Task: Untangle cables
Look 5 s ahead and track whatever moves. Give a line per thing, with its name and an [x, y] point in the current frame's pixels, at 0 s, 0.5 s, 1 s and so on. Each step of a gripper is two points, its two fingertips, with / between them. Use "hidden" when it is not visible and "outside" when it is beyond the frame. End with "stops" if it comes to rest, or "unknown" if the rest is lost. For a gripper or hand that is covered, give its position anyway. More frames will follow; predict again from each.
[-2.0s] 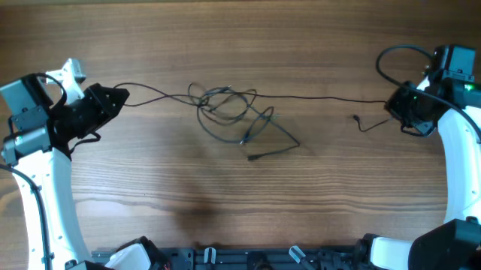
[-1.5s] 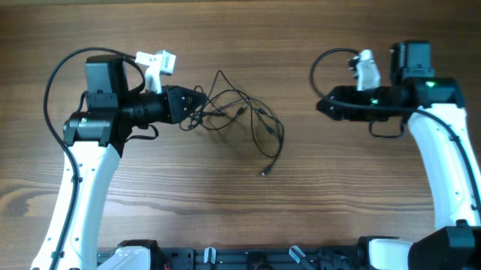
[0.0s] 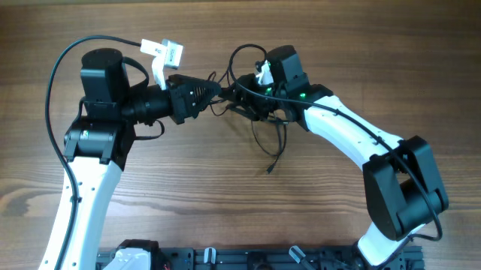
thick black cable: [252, 111] [252, 112] [252, 110] [259, 110] [293, 113] [259, 118] [260, 118] [273, 124] [290, 126] [279, 115] [276, 110]
thin black cable: [239, 103] [234, 103] [235, 99] [249, 97] [310, 86] [254, 97] [256, 102] [279, 114] [307, 119] [287, 109] [278, 102]
thin black cable: [248, 108] [247, 108] [247, 106] [257, 105] [308, 95] [262, 116] [263, 117] [282, 123] [306, 125] [289, 118] [284, 113]
robot's left gripper: [219, 86]/[219, 87] [217, 84]/[217, 84] [216, 68]/[216, 69] [208, 67]/[208, 67] [89, 90]/[89, 90] [183, 91]/[193, 87] [238, 97]/[247, 99] [230, 101]/[230, 101] [186, 87]/[191, 87] [236, 104]/[243, 105] [247, 101]/[254, 103]
robot's right gripper: [221, 96]/[230, 107] [226, 121]/[236, 110] [219, 104]/[229, 85] [229, 97]/[230, 97] [329, 80]/[329, 80] [258, 99]/[258, 99] [256, 99]/[256, 99] [281, 102]/[282, 102] [293, 83]/[294, 83] [273, 81]/[273, 81] [272, 82]/[271, 82]

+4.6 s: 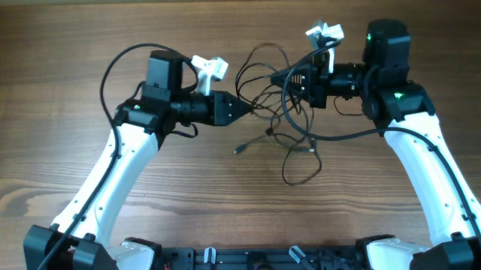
thick black cable: [277, 113] [276, 109] [282, 105] [282, 105] [249, 103] [206, 105] [203, 113] [197, 128] [207, 134] [221, 132] [225, 130]
thin black cable: [283, 107] [277, 101] [286, 105] [286, 105] [290, 106] [308, 113] [343, 130] [314, 136] [292, 145] [288, 150] [288, 150]
thin black cable: [286, 116] [283, 113] [286, 110] [287, 110] [293, 108] [314, 111] [350, 127] [328, 129] [308, 141] [303, 149] [302, 149]
robot's left gripper: [243, 107]/[249, 108] [247, 101]/[254, 103] [252, 109]/[258, 103] [266, 104]/[273, 94] [230, 105]/[230, 105] [136, 93]/[136, 92] [105, 96]/[105, 96] [114, 86]/[114, 86] [212, 93]/[212, 93] [241, 82]/[241, 82] [244, 79]/[244, 79]
robot's right gripper: [272, 79]/[272, 79] [271, 81]/[271, 80] [278, 64]/[278, 64] [279, 66]/[279, 66] [313, 85]/[314, 85] [377, 95]/[377, 96] [439, 121]/[439, 121] [390, 85]/[390, 85] [289, 103]/[297, 96] [273, 120]/[284, 109] [237, 130]/[243, 117]

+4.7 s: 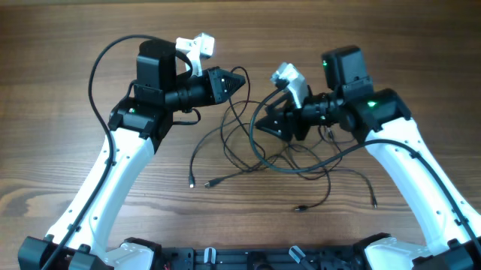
thick black cable: [225, 130] [225, 130] [259, 107] [432, 45] [447, 113] [437, 126] [439, 126] [442, 122] stops
thin black cable: [288, 150] [288, 150] [288, 146] [293, 139] stops
robot's left gripper: [244, 80]/[244, 80] [250, 80]/[250, 80] [213, 92]/[226, 82] [196, 101]/[210, 90] [196, 106]/[209, 95] [196, 108]/[209, 97] [187, 116]/[202, 105] [164, 130]/[181, 119] stops
robot's right gripper: [255, 125]/[264, 111] [239, 123]/[240, 121] [297, 58]/[297, 58] outside outside [421, 65]/[442, 75] [377, 90]/[398, 100] [293, 129]/[314, 124] [263, 147]/[280, 133] [271, 164]/[277, 152] [279, 160]/[291, 137]

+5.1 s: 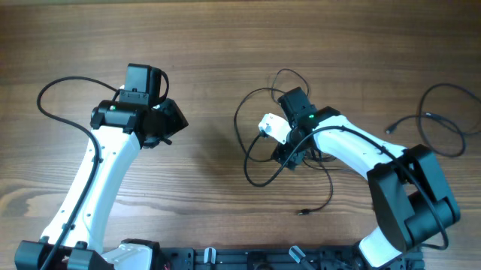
thin black cable: [293, 140] [294, 149] [296, 151] [298, 151] [291, 132] [279, 96] [270, 70] [284, 74] [351, 87] [434, 99] [406, 85]
thin black cable: [303, 145] [300, 151] [300, 153] [300, 153] [295, 146] [285, 134] [278, 125] stops
robot's left gripper: [164, 131]/[181, 120] [164, 131]/[181, 120] [164, 131]/[181, 120] [165, 132]/[183, 121] [166, 134]/[185, 122] [168, 130]/[188, 117] [224, 119]/[246, 118] [234, 120]/[259, 126] [213, 129]/[234, 131] [213, 136]/[235, 136] [214, 136]/[234, 137]
robot's right gripper: [278, 162]/[290, 139] [276, 176]/[286, 166] [263, 99]/[284, 89] [253, 89]/[272, 89] [256, 102]/[256, 102] [261, 37]/[262, 37] [263, 11]/[264, 10] outside [408, 0]/[408, 0] [465, 70]/[476, 81] [436, 58]/[463, 88]

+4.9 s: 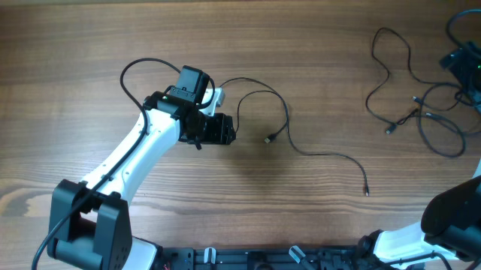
thin black cable: [278, 124] [278, 124] [278, 124] [277, 126] [329, 100] [393, 115] [395, 103] [397, 101] [402, 101] [405, 83] [408, 79]
robot's left gripper: [213, 136]/[235, 137] [153, 115]/[174, 102] [139, 125]/[160, 108] [140, 126]/[160, 109] [139, 128]/[161, 109] [139, 128]/[161, 110] [139, 130]/[161, 111] [139, 132]/[161, 113] stops
robot's right gripper: [449, 61]/[477, 92] [295, 73]/[325, 74] [226, 124]/[251, 122] [225, 126]/[225, 126] [372, 0]/[373, 0] outside [400, 79]/[442, 95] [378, 126]/[415, 144] [370, 156]/[396, 173] [392, 135]/[393, 135] [441, 61]/[453, 66]

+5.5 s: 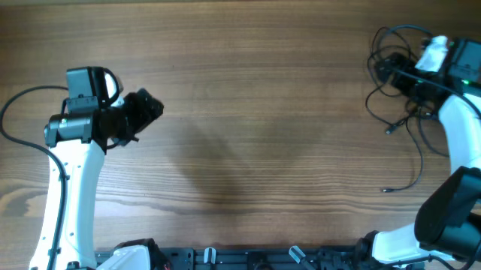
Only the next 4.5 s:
robot's left gripper: [140, 126]/[162, 107] [163, 120]/[198, 112] [149, 146]/[187, 135] [139, 162]/[178, 152] stops
robot's right gripper: [375, 66]/[401, 82] [308, 108]/[341, 108] [330, 120]/[368, 121] [348, 137]/[392, 134] [355, 135]/[402, 132] [364, 131]/[414, 126] [352, 132]/[397, 128] [340, 139]/[381, 136] stops

